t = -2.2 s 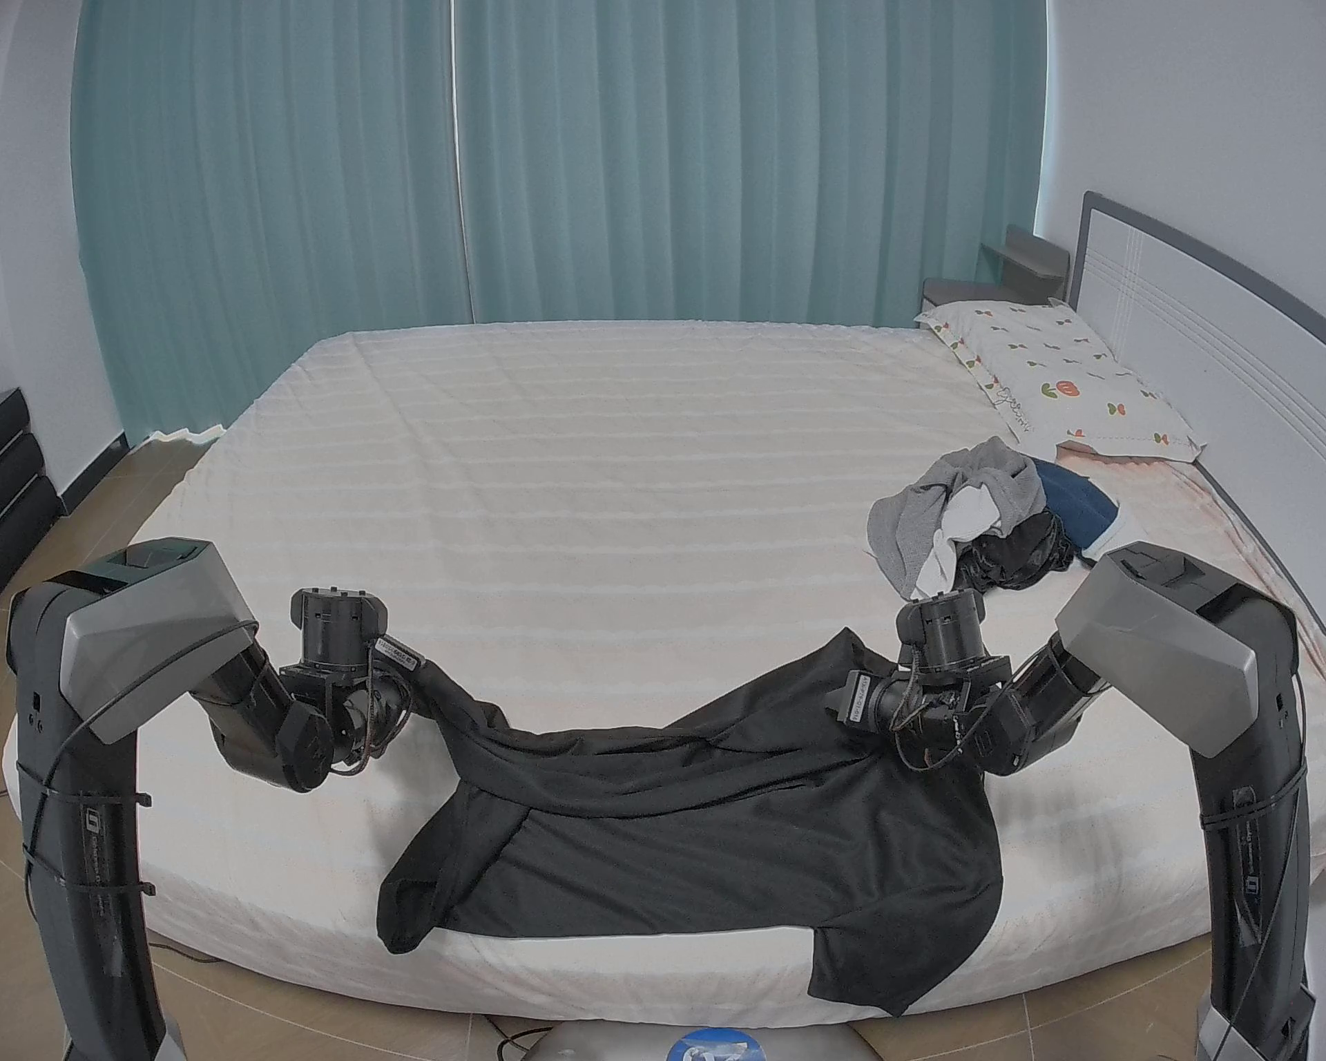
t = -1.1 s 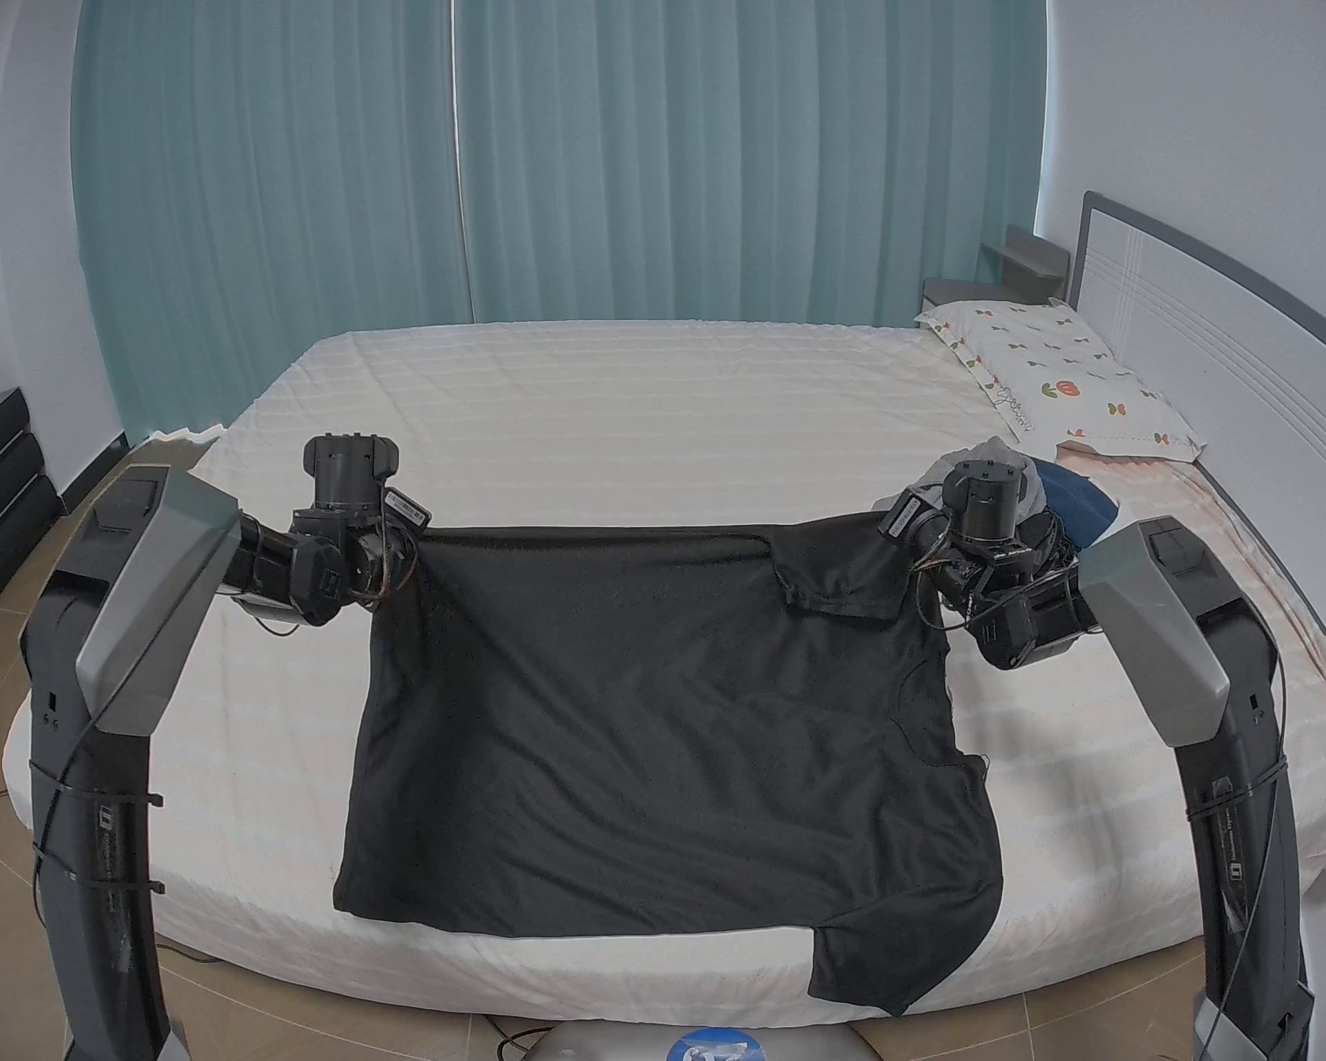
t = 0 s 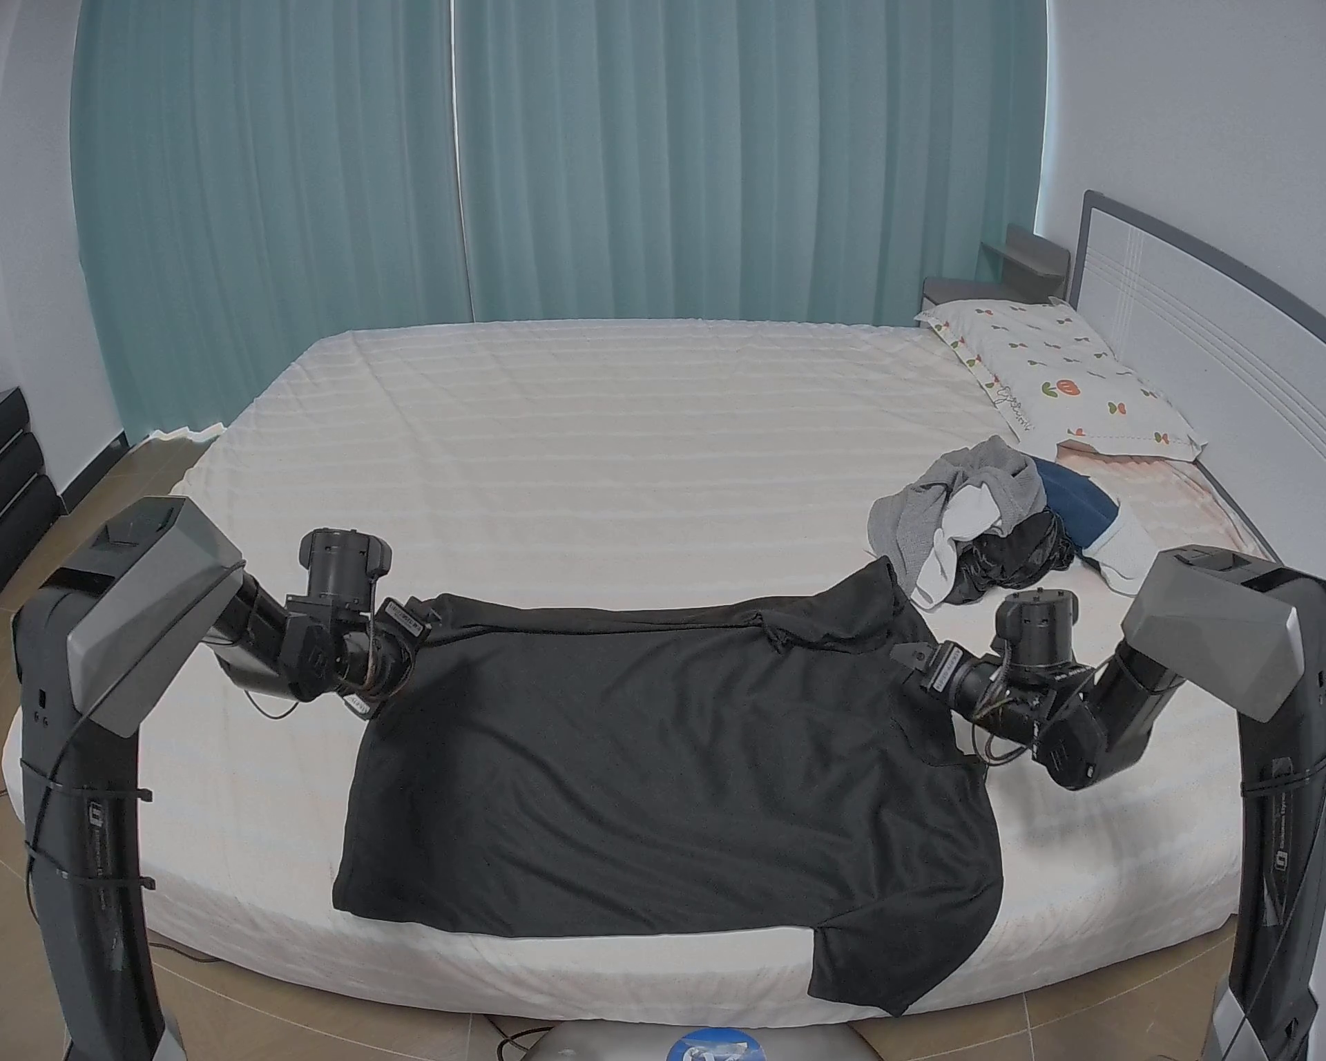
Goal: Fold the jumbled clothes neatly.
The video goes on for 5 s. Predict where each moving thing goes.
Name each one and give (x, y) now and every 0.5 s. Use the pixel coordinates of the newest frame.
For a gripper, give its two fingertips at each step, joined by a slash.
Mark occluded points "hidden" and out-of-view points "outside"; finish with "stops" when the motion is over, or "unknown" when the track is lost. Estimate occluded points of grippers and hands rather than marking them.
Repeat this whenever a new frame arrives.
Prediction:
black T-shirt: (682, 775) (682, 775) (681, 764) (680, 748) stops
robot's left gripper: (387, 698)/(433, 626) (372, 805)/(421, 731) (356, 836)/(409, 764) (338, 854)/(401, 796) (342, 871)/(409, 822) (348, 863)/(409, 816) (365, 842)/(369, 839) (347, 837)/(351, 834) (342, 860)/(346, 858) (318, 855)/(322, 852) (313, 870)/(317, 868)
robot's right gripper: (902, 649)/(961, 691) (942, 741)/(993, 790) (948, 787)/(996, 833) (946, 796)/(995, 841) (929, 811)/(982, 852) (929, 814)/(981, 854) (923, 839)/(983, 868) (919, 859)/(984, 878) (965, 893)/(980, 894) (987, 887)/(991, 887) (997, 897)/(1001, 897)

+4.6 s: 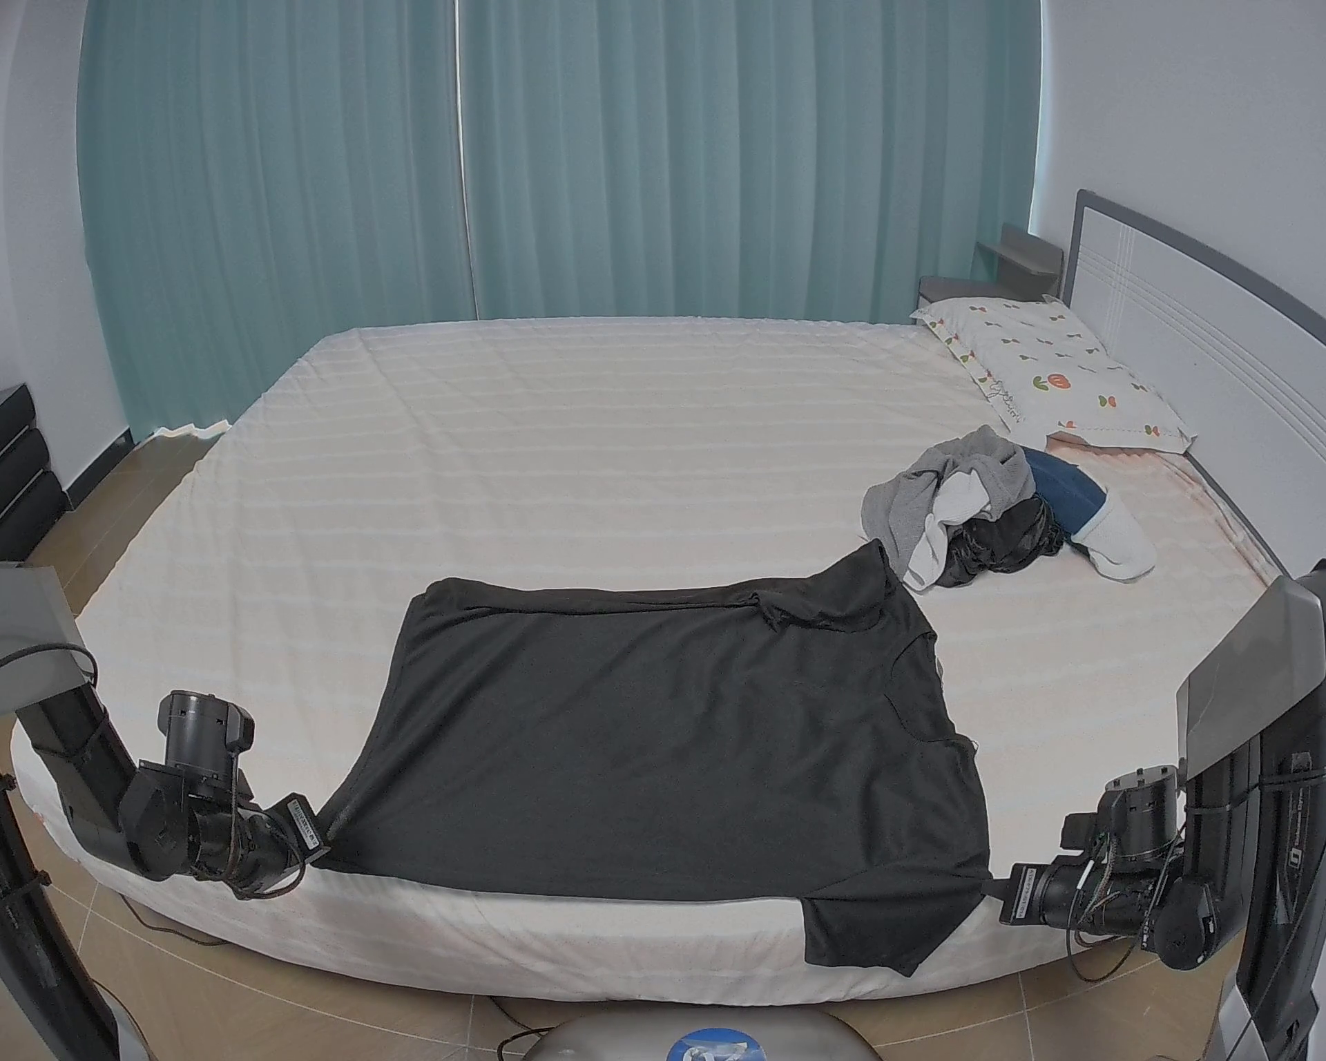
black T-shirt: (677, 748) (677, 754) (677, 761) (677, 761) (677, 773) (679, 792) (689, 802) (707, 830) stops
robot's left gripper: (316, 852)/(320, 850) (313, 873)/(317, 871) (313, 889)/(323, 885) (302, 881)/(372, 843) (310, 854)/(362, 793) (313, 859)/(367, 802) (314, 861)/(367, 802) (319, 830)/(360, 752) (313, 720)/(358, 644) (383, 642)/(432, 576) (411, 665)/(460, 604)
robot's right gripper: (990, 880)/(994, 880) (1000, 902)/(1003, 902) (994, 901)/(1011, 900) (967, 810)/(1013, 850) (959, 779)/(990, 835) (954, 787)/(986, 843) (949, 793)/(982, 848) (948, 792)/(982, 847) (942, 798)/(977, 852) (936, 805)/(973, 856) (934, 810)/(973, 859)

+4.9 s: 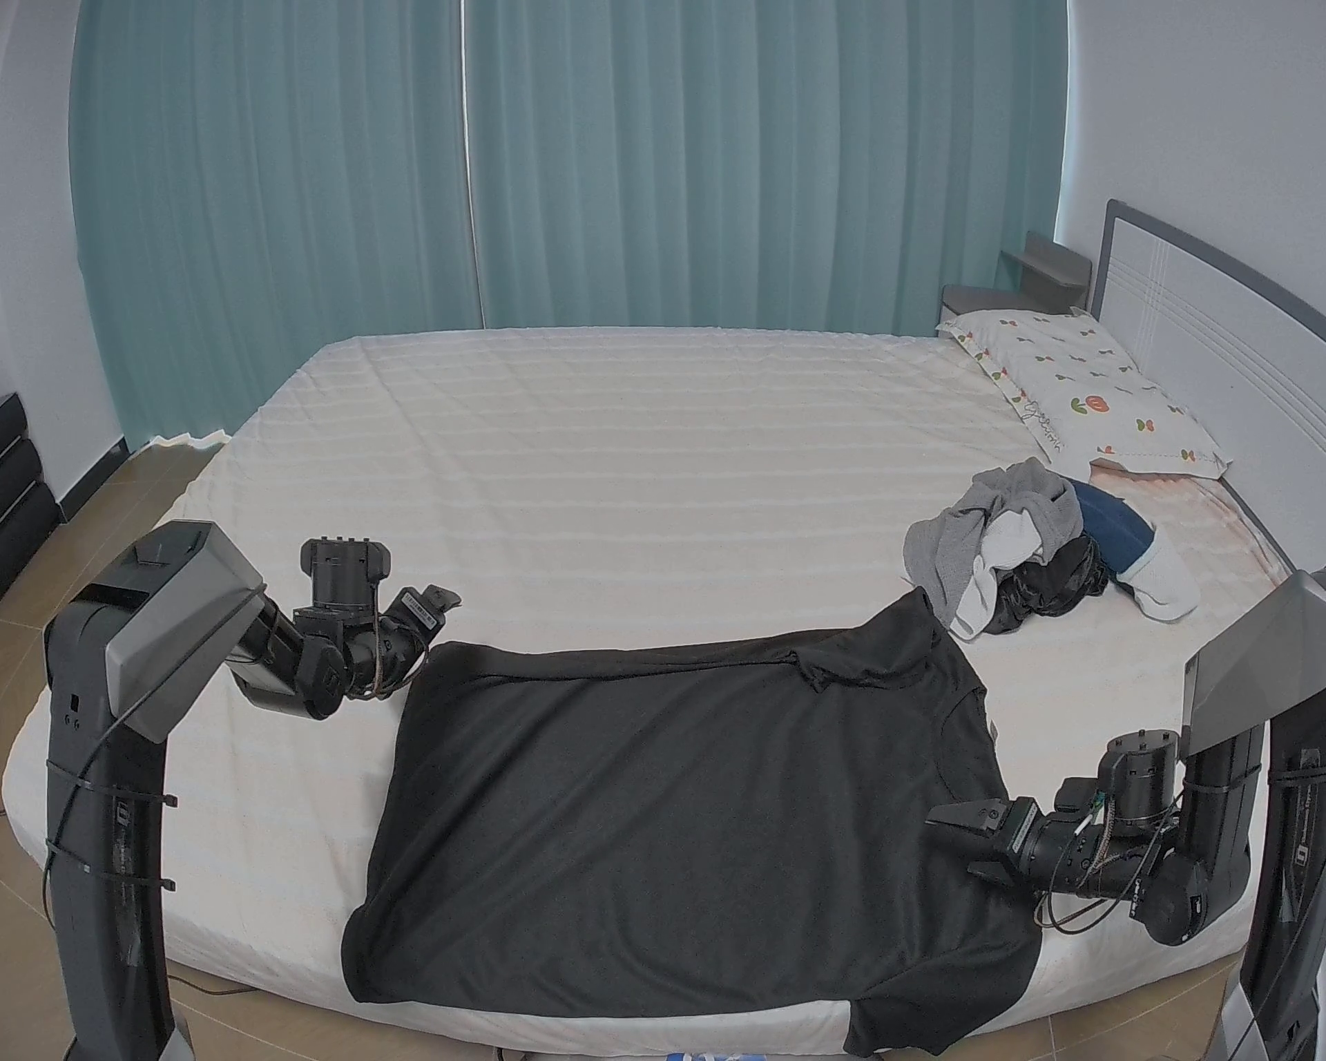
robot's left gripper: (406, 662)/(455, 600) (422, 685)/(474, 636) (428, 643)/(431, 640) (398, 624)/(400, 621) (392, 614)/(397, 608) (376, 646)/(409, 573) (378, 731)/(414, 652) (399, 741)/(436, 662) (401, 754)/(439, 676) stops
robot's right gripper: (934, 809)/(973, 859) (932, 814)/(972, 862) (932, 814)/(972, 862) (932, 815)/(972, 863) (932, 814)/(972, 862) (940, 799)/(979, 851) (921, 697)/(962, 752) (843, 622)/(897, 675) (814, 631)/(873, 679) (837, 607)/(843, 613) (846, 532)/(849, 535)

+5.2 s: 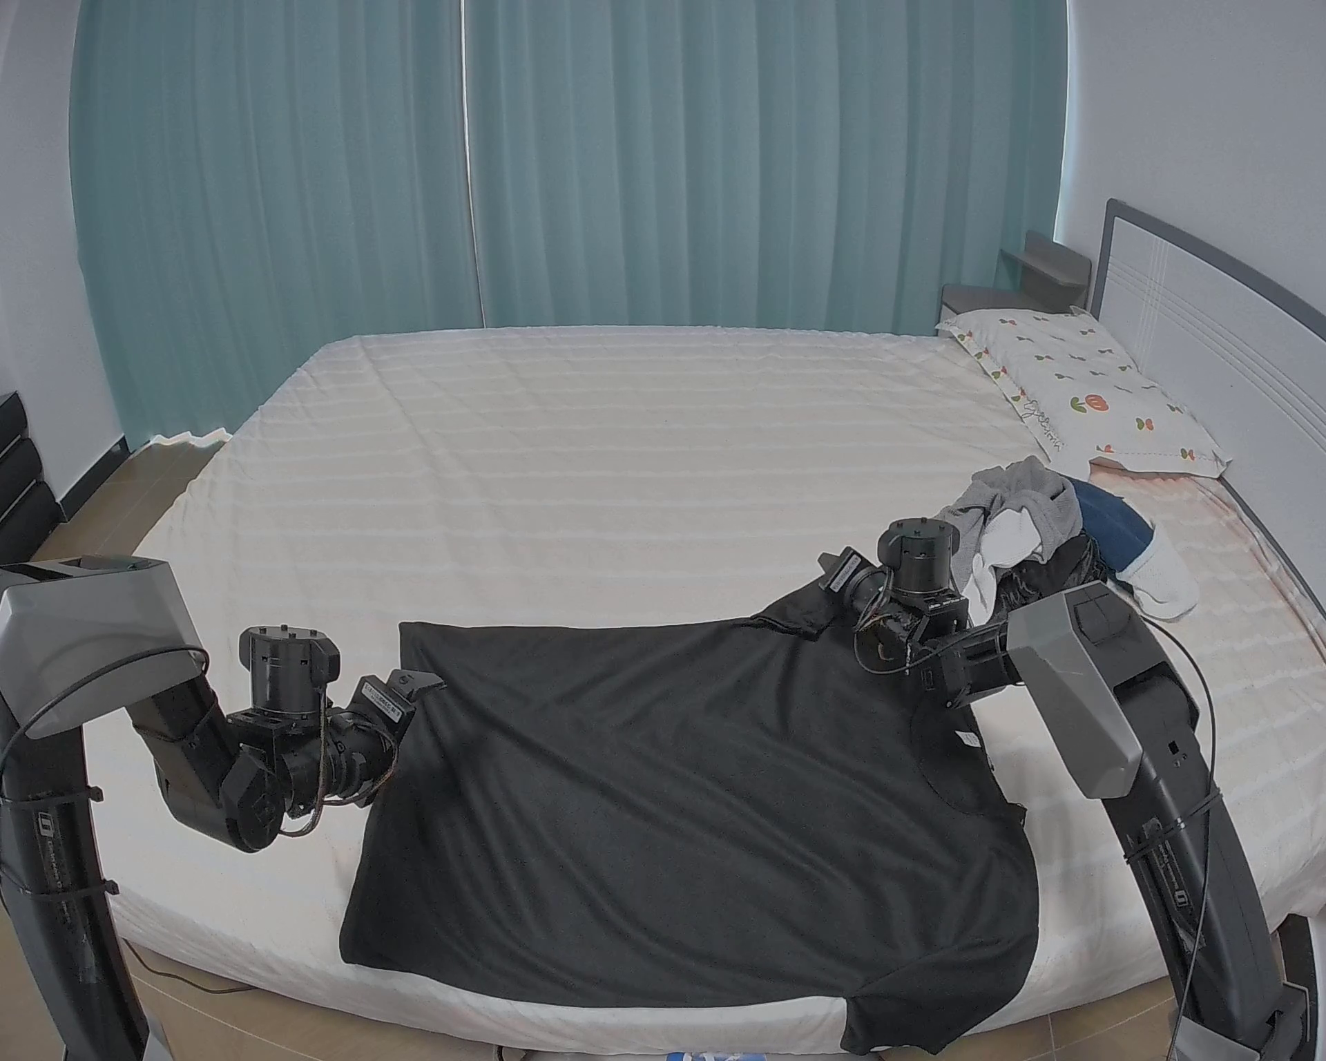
black T-shirt: (700, 812) (700, 812) (700, 812) (700, 812) (701, 810) (705, 802) (706, 795) (706, 795) (706, 796) (706, 795) (709, 750)
robot's left gripper: (401, 760)/(439, 683) (401, 762)/(440, 685) (401, 762)/(440, 685) (401, 762)/(440, 685) (402, 763)/(441, 686) (402, 762)/(441, 686) (402, 763)/(441, 686) (402, 763)/(441, 687) (403, 767)/(442, 689) (415, 811)/(460, 732) (404, 874)/(453, 796)
robot's right gripper: (824, 551)/(859, 578) (833, 569)/(891, 611) (899, 583)/(953, 622) (884, 596)/(934, 630) (918, 594)/(921, 596) (923, 576)/(926, 578) (928, 549)/(931, 551) (903, 556)/(958, 592) (926, 604)/(983, 642) (966, 713)/(1016, 757) (989, 801)/(1025, 857)

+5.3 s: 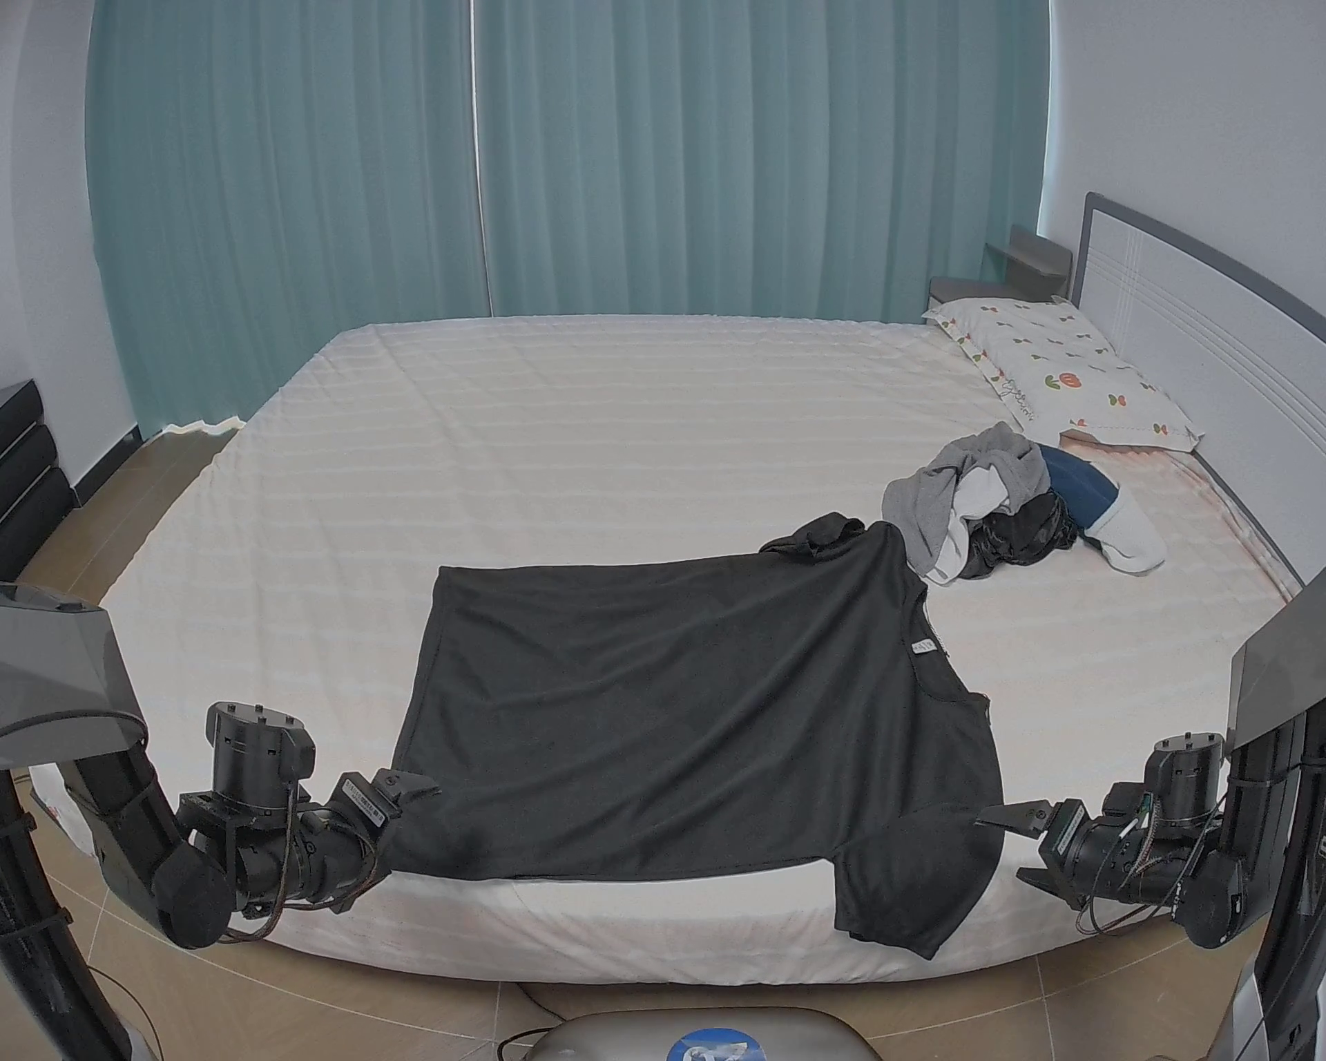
robot's left gripper: (385, 864)/(431, 785) (370, 846)/(421, 778) (375, 854)/(436, 798) (380, 850)/(445, 799) (382, 848)/(450, 804) (406, 821)/(410, 817) (390, 819)/(394, 815) (389, 817)/(393, 813) (390, 816)/(393, 812) (388, 812)/(391, 808) (368, 809)/(371, 806)
robot's right gripper: (986, 808)/(1023, 863) (982, 811)/(1019, 866) (973, 818)/(1012, 871) (967, 827)/(1007, 880) (960, 836)/(1002, 887) (959, 840)/(1003, 889) (950, 821)/(1002, 861) (933, 830)/(991, 851) (930, 841)/(989, 859) (976, 857)/(979, 858) (987, 877)/(990, 877)

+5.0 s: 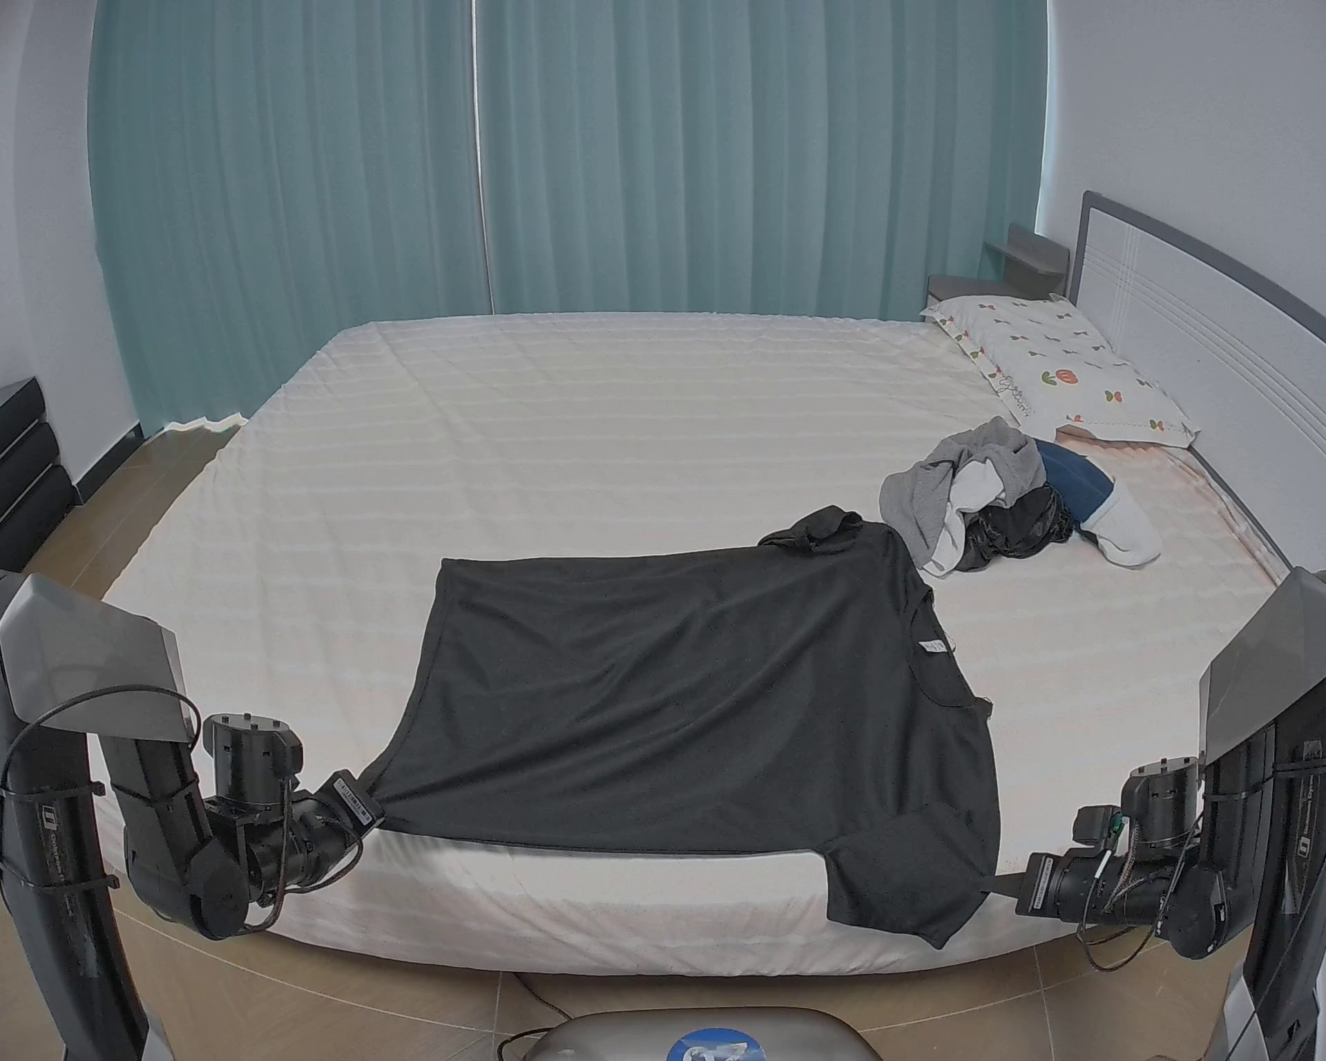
black T-shirt: (709, 705) (706, 713) (706, 727) (710, 735) (713, 743) (713, 752) (713, 767) (712, 750) (709, 720) stops
robot's left gripper: (368, 809)/(371, 806) (361, 819)/(365, 816) (371, 854)/(376, 852) (375, 876)/(380, 875) (389, 896)/(395, 895) (382, 907)/(387, 906) (375, 922)/(380, 921) (376, 818)/(380, 815) (354, 773)/(358, 769) (357, 842)/(361, 839) (367, 784)/(371, 780)
robot's right gripper: (987, 877)/(990, 877) (992, 898)/(996, 898) (1003, 921)/(1007, 921) (1019, 923)/(1023, 922) (1028, 915)/(1032, 914) (1031, 942)/(1034, 940) (1036, 940)/(1040, 938) (1031, 820)/(1035, 820) (1035, 743)/(1038, 744) (1056, 765)/(1059, 765) (1051, 714)/(1054, 714)

